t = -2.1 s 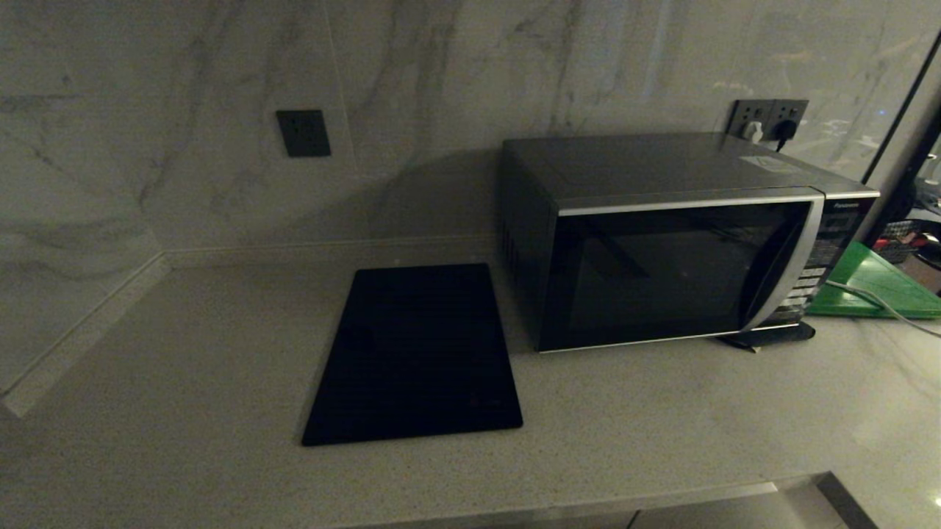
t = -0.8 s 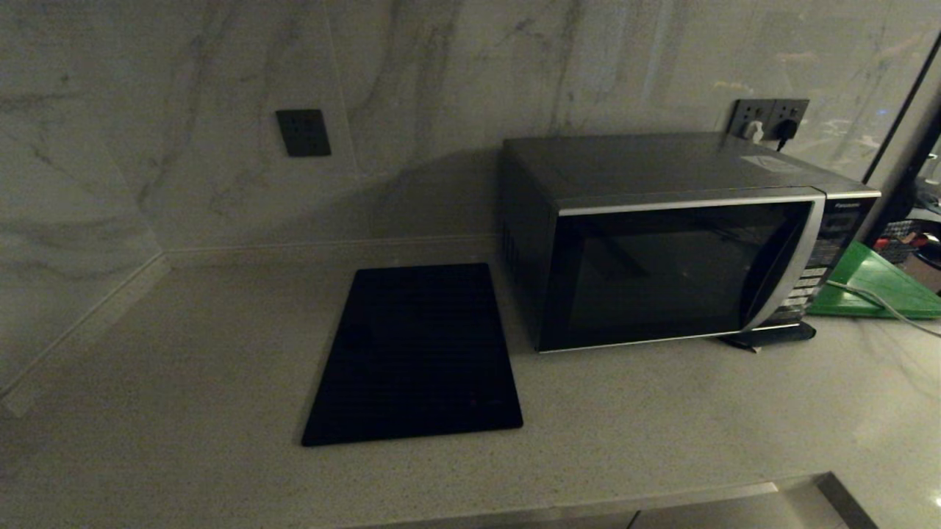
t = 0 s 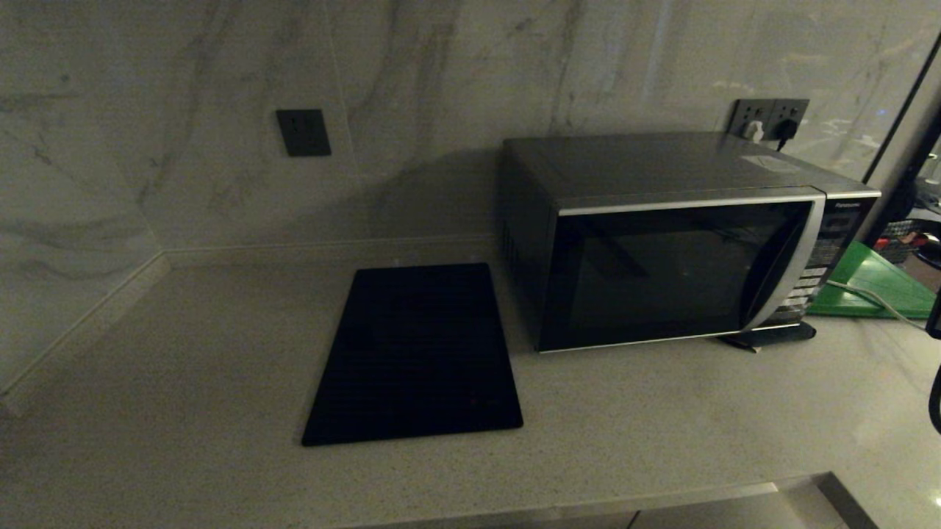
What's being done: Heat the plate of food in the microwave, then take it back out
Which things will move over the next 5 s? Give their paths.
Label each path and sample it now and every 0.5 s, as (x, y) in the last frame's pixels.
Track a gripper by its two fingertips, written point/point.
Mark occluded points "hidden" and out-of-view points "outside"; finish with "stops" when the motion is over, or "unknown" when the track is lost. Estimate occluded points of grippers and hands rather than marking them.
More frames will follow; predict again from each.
robot's right gripper: outside (911, 304)/outside (850, 285)/outside (836, 294)/outside (816, 281)/(916, 303) (789, 287)/(880, 303) (758, 267)/(840, 281) (762, 269)/(841, 283) (763, 274)/(840, 287) (766, 280)/(843, 294) (776, 276)/(853, 289)

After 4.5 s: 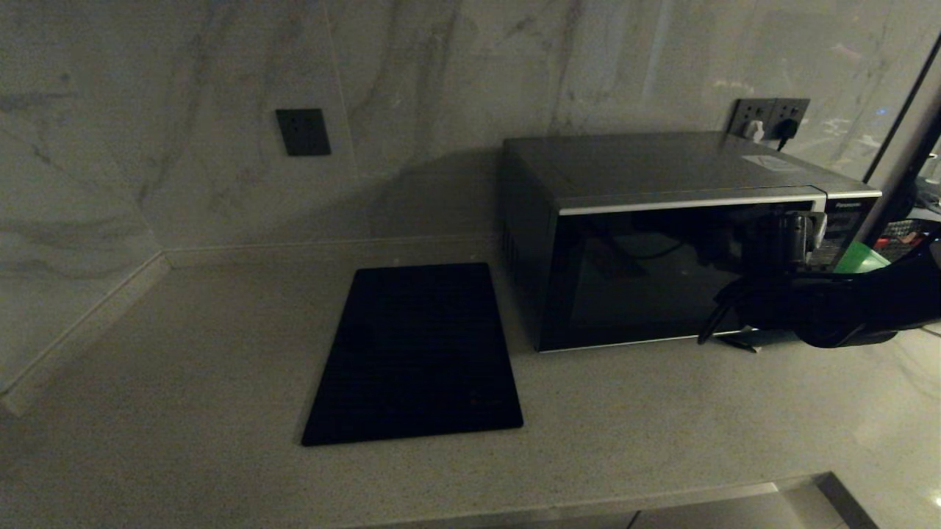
robot's right gripper: (767, 280)/(844, 294) (776, 275)/(853, 289) (785, 278)/(833, 286) (802, 283)/(813, 285) (808, 292)/(820, 294) (808, 293)/(821, 295) (783, 290)/(830, 297) (759, 267)/(829, 278) (826, 181)/(934, 188) outside outside

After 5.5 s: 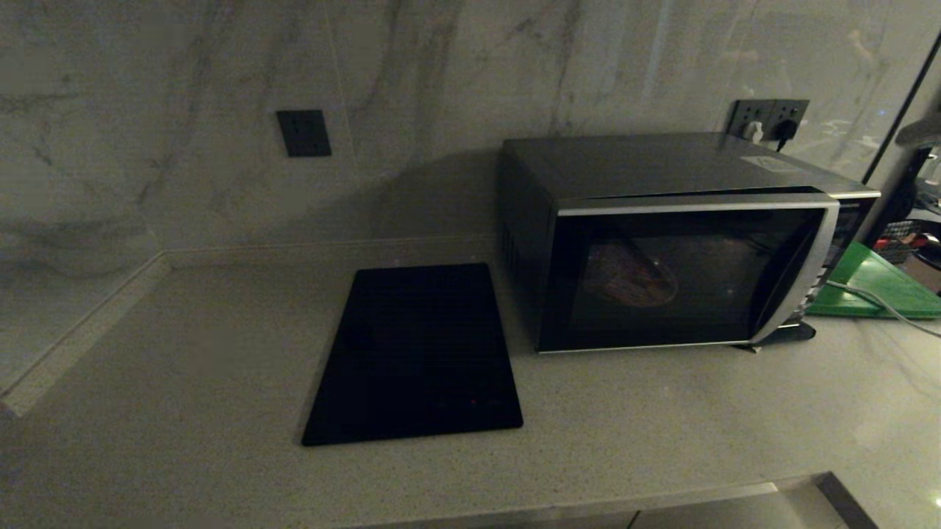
microwave door: (681, 273) (681, 273) (681, 274) (682, 274) (682, 275) (695, 282) (711, 298) (723, 312) (728, 320) (733, 332) (731, 355)
robot's right gripper: (903, 144)/(906, 144) (850, 168)/(852, 169) (826, 169)/(828, 170) (804, 186)/(806, 186) (807, 199)/(809, 200) (830, 213)/(832, 214) (860, 241)/(862, 241) (880, 217)/(882, 218) (881, 237)/(883, 237) (891, 280)/(893, 280) (906, 317)/(909, 317)

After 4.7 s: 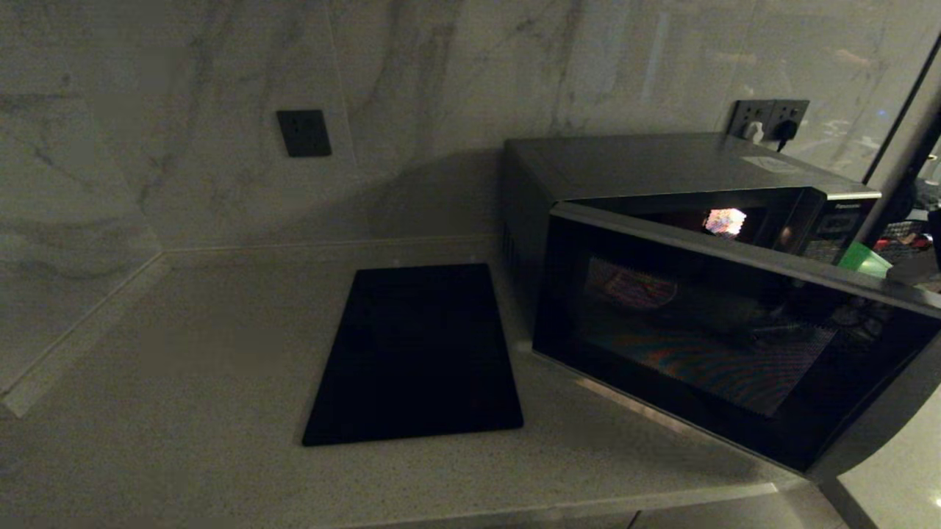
microwave door: (735, 339) (730, 362) (718, 386) (692, 403) (654, 410) (632, 410) (625, 410) stops
robot's right gripper: (898, 289)/(901, 290) (905, 326)/(907, 327) (910, 354)/(911, 354) (902, 366)/(904, 366) (841, 361)/(843, 361) (801, 306)/(803, 307) (734, 272)/(774, 303) (707, 264)/(754, 308) (683, 273)/(727, 319) (667, 286)/(711, 331) (661, 292)/(704, 337)

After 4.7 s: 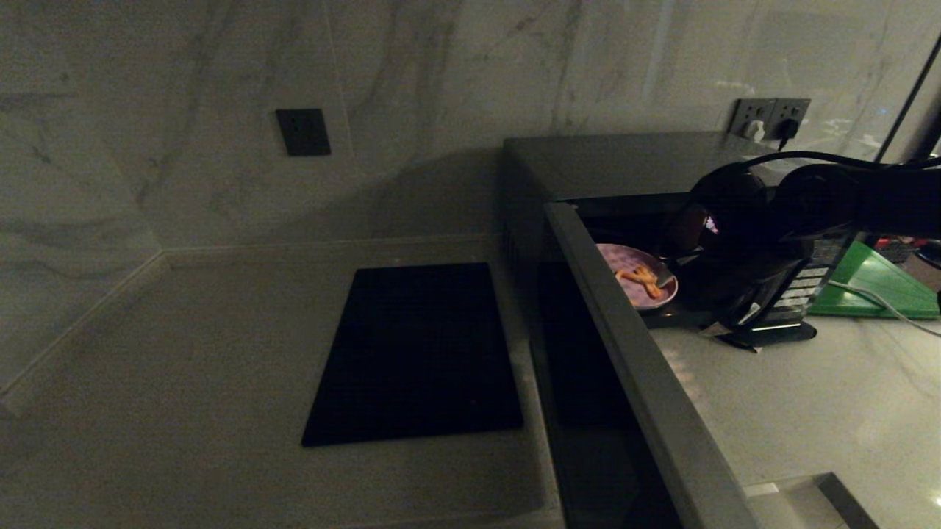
purple plate: (628, 276) (628, 276) (628, 276) (628, 276) (628, 276) (628, 277) (630, 277) (638, 275) (651, 273) (644, 273) (647, 291)
french fries: (645, 281) (645, 281) (645, 281) (645, 281) (645, 280) (645, 277) (648, 273) (652, 272) (663, 325) (666, 323) (669, 319)
robot's right gripper: (663, 289)/(707, 334) (657, 292)/(700, 336) (646, 289)/(685, 333) (639, 289)/(674, 333) (638, 294)/(673, 339) (637, 299)/(671, 344) (637, 304)/(671, 348) (644, 317)/(672, 351) (660, 332)/(661, 334) (663, 328)/(664, 329) (671, 318)/(672, 319)

